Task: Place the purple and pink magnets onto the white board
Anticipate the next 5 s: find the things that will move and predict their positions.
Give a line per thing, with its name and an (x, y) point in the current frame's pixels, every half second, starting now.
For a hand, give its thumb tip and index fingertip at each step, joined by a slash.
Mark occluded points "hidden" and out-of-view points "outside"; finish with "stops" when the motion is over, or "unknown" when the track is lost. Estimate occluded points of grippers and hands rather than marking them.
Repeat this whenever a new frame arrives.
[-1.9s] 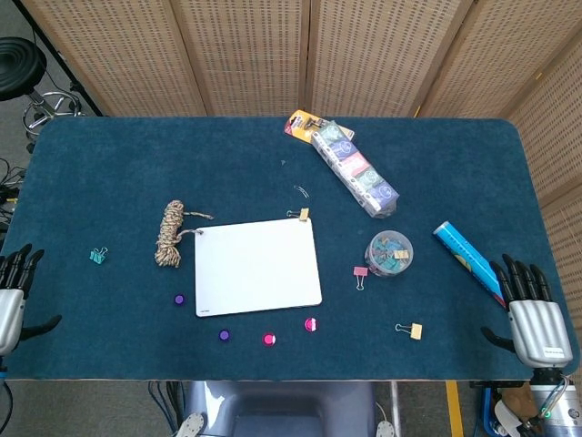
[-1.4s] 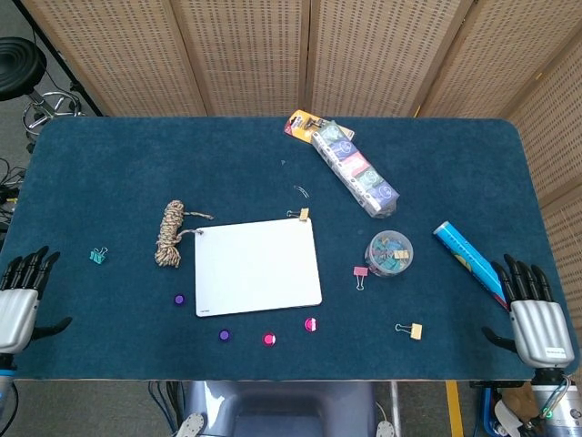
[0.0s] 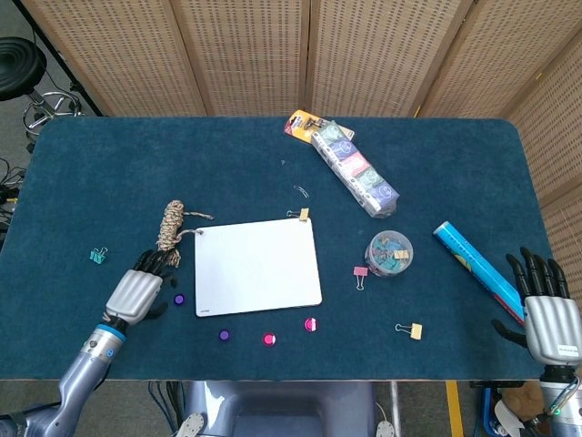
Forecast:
purple magnet: (179, 300) (179, 299) (179, 298) (181, 295) (186, 284) (207, 260) (217, 253) stops
left robot hand: (166, 305)/(174, 284) (174, 307)/(181, 287) (178, 305)/(184, 289) (179, 302)/(185, 288) (183, 292)/(190, 277) (205, 268)/(212, 254) (216, 266)/(227, 243) (216, 301)/(236, 277) (212, 333)/(235, 315) (214, 342)/(235, 325) (217, 343)/(236, 328)
right robot hand: (494, 320)/(507, 255) (495, 320)/(510, 254) (496, 320)/(511, 254) (497, 320)/(513, 253) (498, 320)/(514, 254) (506, 319)/(525, 251) stops

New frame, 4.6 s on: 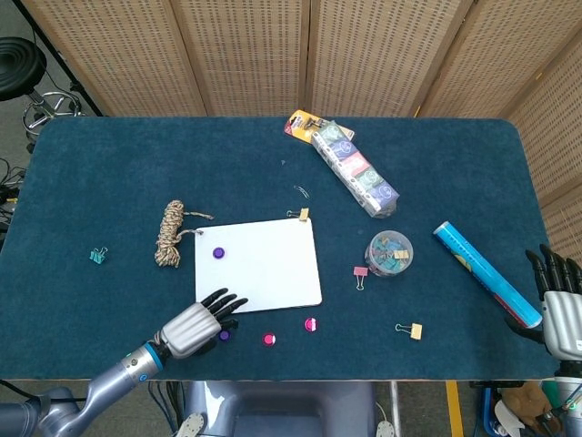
purple magnet: (224, 335) (224, 335) (223, 335) (221, 331) (218, 308) (217, 279) (220, 273) hidden hidden (222, 274) (222, 274)
left robot hand: (216, 342)/(236, 327) (217, 343)/(236, 328) (218, 343)/(234, 330) (216, 338)/(228, 327) (215, 315)/(226, 304) (214, 286)/(224, 274) (218, 280)/(227, 268) (225, 297)/(240, 280) (238, 324)/(260, 304) (254, 345)/(277, 327) (258, 346)/(280, 330)

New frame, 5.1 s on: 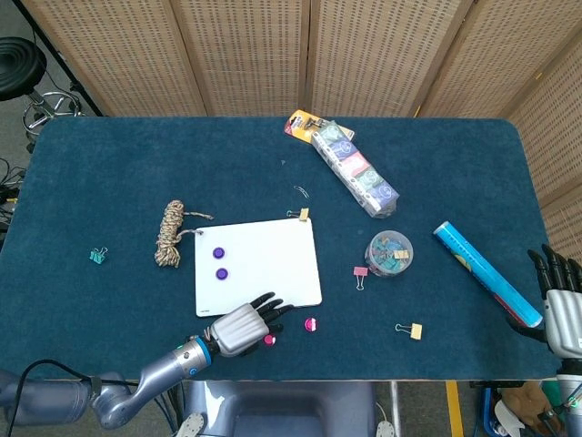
pink magnet: (269, 340) (269, 340) (269, 340) (269, 339) (268, 337) (269, 338) (269, 325) (266, 284) (266, 267) (268, 272) (266, 273)
left robot hand: (259, 346)/(280, 330) (263, 346)/(283, 334) (264, 346)/(282, 333) (264, 345)/(279, 333) (262, 342)/(276, 331) (263, 342)/(276, 332) (263, 330)/(276, 320) (259, 289)/(271, 278) (260, 271)/(271, 260) (260, 276)/(271, 261) (250, 277)/(269, 245)

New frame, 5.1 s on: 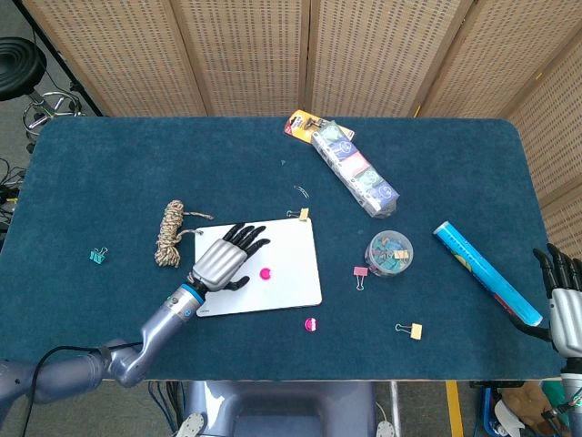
left robot hand: (248, 278)/(268, 242) (157, 262)/(165, 211) (64, 280)/(53, 226) (43, 287)/(26, 230) stops
right robot hand: (511, 318)/(534, 249) (502, 320)/(518, 253) (465, 320)/(465, 255) (385, 334)/(363, 280) (332, 341)/(309, 303) (314, 336)/(296, 308) (315, 334)/(300, 308) (316, 336)/(301, 312) (315, 333)/(303, 313) (314, 332)/(305, 316) (314, 332)/(307, 318)

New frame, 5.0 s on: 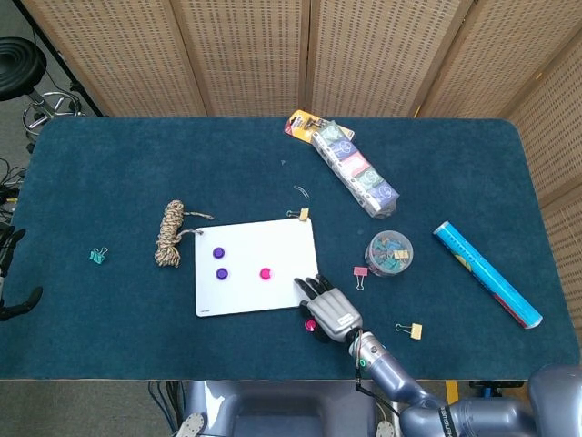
pink magnet: (310, 324) (311, 324) (311, 307) (297, 278) (278, 259) (261, 252) (255, 250) stops
right robot hand: (314, 332)/(306, 318) (314, 331)/(307, 316) (313, 315)/(307, 300) (299, 286)/(294, 270) (279, 267)/(275, 252) (263, 260)/(259, 245) (256, 258)/(252, 243) (258, 258)/(253, 243) (260, 254)/(253, 240) (292, 251)/(282, 224) (356, 255)/(341, 199)

